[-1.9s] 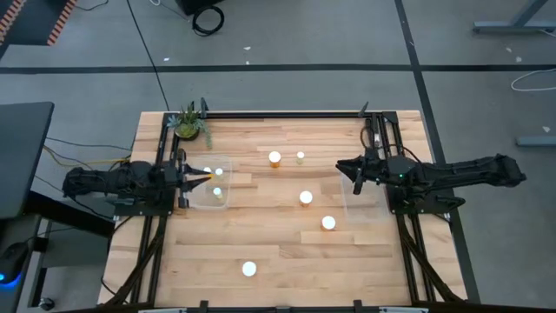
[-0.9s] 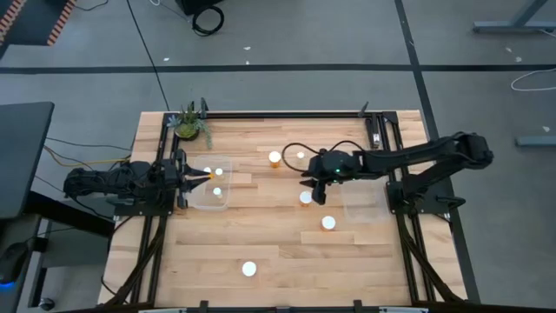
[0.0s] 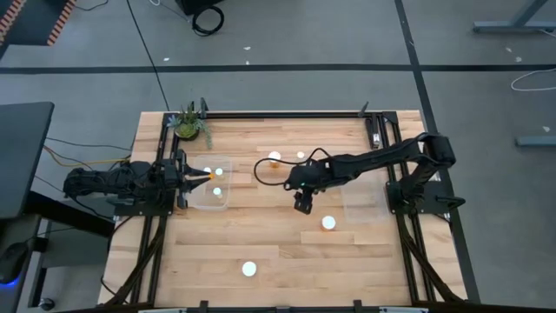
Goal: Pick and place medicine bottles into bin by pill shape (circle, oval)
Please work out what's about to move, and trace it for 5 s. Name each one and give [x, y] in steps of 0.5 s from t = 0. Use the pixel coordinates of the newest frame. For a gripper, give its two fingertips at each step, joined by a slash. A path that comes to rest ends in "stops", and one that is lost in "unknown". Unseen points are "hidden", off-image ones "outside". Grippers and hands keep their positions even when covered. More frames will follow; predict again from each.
robot's right gripper: [295, 197]/[299, 186] [295, 201]/[300, 188] [300, 203]/[303, 189] [302, 202]/[305, 190] [307, 202]/[310, 190] [314, 197]/[318, 186] [326, 193]/[331, 181] [340, 187]/[347, 176] [354, 188]/[362, 178] [360, 189]/[369, 181] [357, 184]/[365, 176]

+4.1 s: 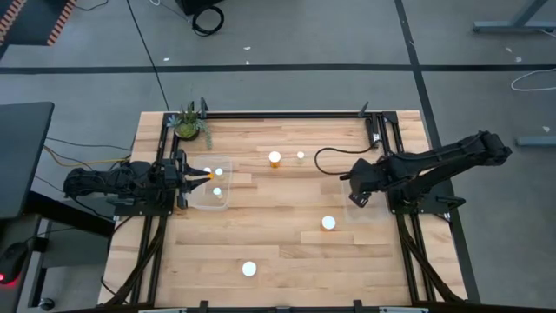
robot's right gripper: [357, 188]/[365, 179] [360, 189]/[368, 180] [357, 184]/[365, 175] [358, 181]/[366, 173] [359, 183]/[368, 175] [360, 178]/[369, 170] [356, 175]/[366, 167] [343, 176]/[352, 167] [324, 174]/[331, 164] [301, 173]/[306, 161] [282, 169]/[286, 155]

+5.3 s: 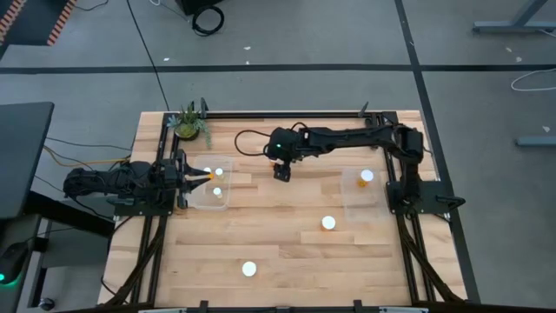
large amber bottle with white cap: [275, 159] hidden [275, 160] [276, 160] [279, 160] hidden hidden [330, 188] hidden hidden hidden
robot's right gripper: [273, 168]/[278, 153] [269, 165]/[272, 150] [270, 166]/[273, 153] [273, 165]/[275, 153] [277, 166]/[280, 154] [289, 172]/[292, 159] [313, 184]/[319, 172] [336, 190]/[343, 179] [356, 195]/[365, 185] [363, 200]/[372, 192] [364, 205]/[373, 196]

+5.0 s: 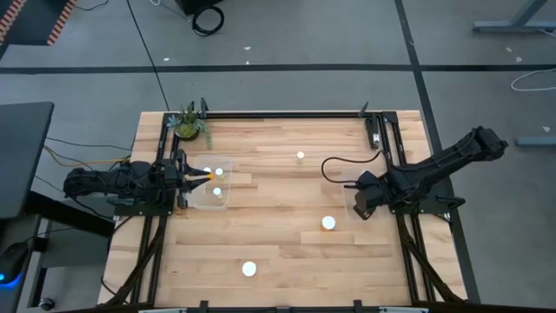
robot's right gripper: [364, 205]/[373, 196] [364, 206]/[373, 197] [365, 206]/[375, 198] [364, 206]/[375, 197] [348, 199]/[359, 189] [326, 210]/[335, 197] [318, 226]/[326, 209] [325, 228]/[333, 212] [332, 224]/[337, 213] [337, 204]/[344, 194] [351, 193]/[359, 183]

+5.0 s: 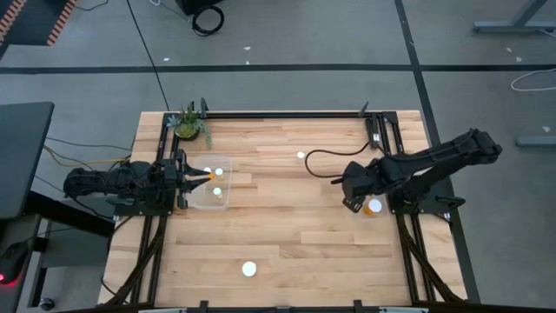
robot's right gripper: [351, 193]/[359, 183] [349, 185]/[357, 176] [346, 186]/[354, 178] [343, 183]/[353, 174] [336, 174]/[346, 163] [316, 187]/[323, 175] [295, 198]/[299, 184] [277, 220]/[278, 205] [283, 212]/[285, 196] [287, 177]/[293, 165] [304, 176]/[309, 165]

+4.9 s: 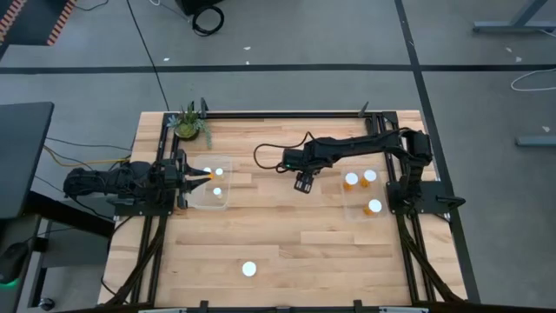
robot's left gripper: [210, 173]/[210, 178] [210, 173]/[210, 178] [209, 173]/[210, 177] [210, 161]/[211, 165] [220, 154]/[220, 155] [224, 148]/[224, 148] [224, 146]/[224, 147] [227, 148]/[227, 148] [244, 147]/[245, 148] [269, 152]/[269, 153] [289, 153]/[289, 155]
robot's right gripper: [303, 176]/[308, 165] [300, 175]/[303, 164] [297, 172]/[299, 161] [308, 162]/[313, 152] [310, 158]/[315, 148] [305, 158]/[310, 149] [298, 159]/[303, 150] [302, 160]/[307, 150] [307, 153]/[313, 143] [312, 157]/[317, 147] [321, 159]/[327, 150]

